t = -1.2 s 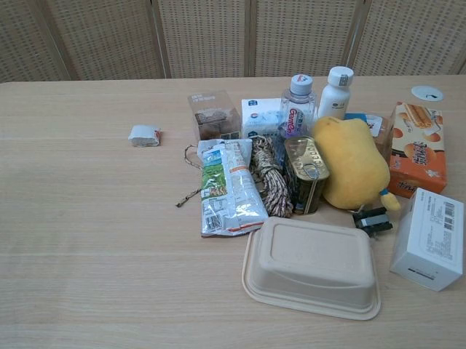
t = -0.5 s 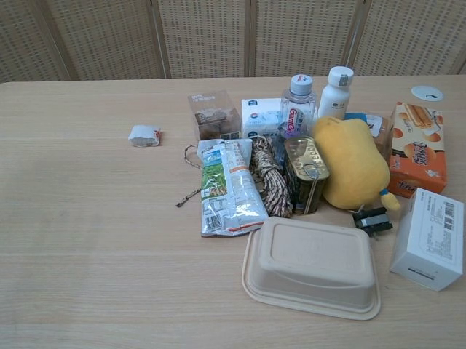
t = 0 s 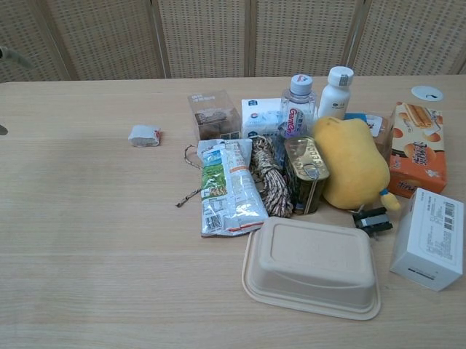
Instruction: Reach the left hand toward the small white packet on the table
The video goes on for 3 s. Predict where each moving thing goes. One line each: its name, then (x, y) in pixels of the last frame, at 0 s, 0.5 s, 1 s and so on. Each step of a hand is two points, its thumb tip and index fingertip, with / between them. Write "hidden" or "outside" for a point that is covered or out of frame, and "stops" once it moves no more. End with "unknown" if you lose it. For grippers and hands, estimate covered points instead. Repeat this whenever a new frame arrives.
small white packet: (144, 135) (144, 135) (144, 135) (144, 135) (143, 139) (140, 140) (139, 123)
left hand: (6, 132)/(31, 68) (51, 127)/(69, 84) (87, 133)/(102, 95) (114, 144)/(128, 108) (131, 151)/(140, 121) (142, 151)/(145, 128) (141, 135)/(143, 111)

